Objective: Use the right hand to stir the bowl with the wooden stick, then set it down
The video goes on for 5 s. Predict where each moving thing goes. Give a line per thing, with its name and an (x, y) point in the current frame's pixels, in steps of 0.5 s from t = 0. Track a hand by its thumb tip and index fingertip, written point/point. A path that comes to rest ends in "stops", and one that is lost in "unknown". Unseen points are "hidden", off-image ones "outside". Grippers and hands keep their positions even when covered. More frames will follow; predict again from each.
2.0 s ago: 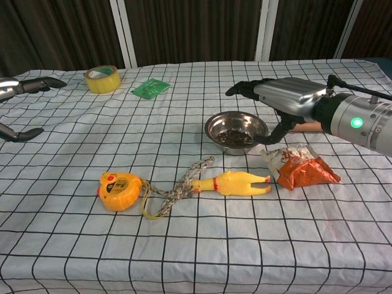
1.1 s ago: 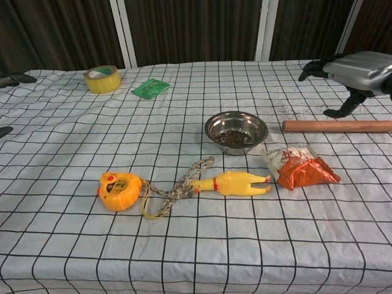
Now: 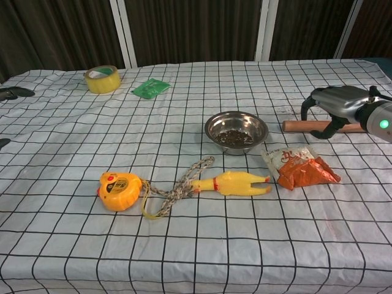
wooden stick: (339, 126) (339, 126) (318, 98) (315, 76) (321, 83) (327, 85) (330, 84) (341, 86) (343, 87) (353, 83) (329, 69)
left robot hand: (10, 140)/(35, 94) (9, 139)/(34, 93) (11, 140)/(35, 93) (12, 140)/(38, 93) (13, 140)/(38, 93) (9, 143)/(35, 97) (8, 146)/(35, 100) (7, 146)/(33, 100) (7, 146)/(33, 100) (4, 145)/(30, 99) (2, 144)/(27, 97)
right robot hand: (311, 132)/(304, 121) (309, 131)/(305, 120) (300, 93)/(299, 76) (305, 61)/(312, 43) (321, 60)/(327, 51) (332, 61)/(332, 57) (337, 59)/(323, 68) (347, 47)/(330, 58) (335, 49)/(321, 62) (335, 48)/(331, 60) (316, 35)/(309, 47)

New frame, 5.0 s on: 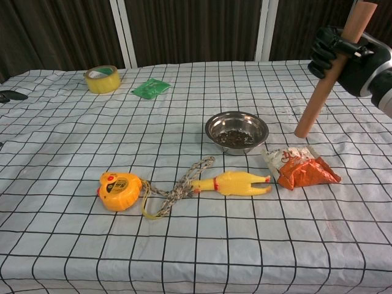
wooden stick: (334, 70) (253, 61) (246, 87) (246, 87) (240, 74) (240, 87) (245, 78) (274, 43) (345, 78) (371, 115) (367, 136)
left robot hand: (2, 144)/(28, 97) (0, 141)/(20, 93) (0, 141)/(18, 93) (0, 137)/(15, 89) (0, 137)/(12, 89) (0, 139)/(12, 91) (0, 140)/(13, 92) outside outside outside outside
right robot hand: (322, 36)/(315, 47) (239, 34)/(233, 44) (227, 68)/(223, 72) (227, 70)/(223, 74) (221, 56)/(217, 62) (222, 69)/(218, 75) (225, 62)/(222, 67) (250, 34)/(247, 35) (325, 84)/(327, 86) (349, 124)/(353, 128) (343, 146)/(334, 122)

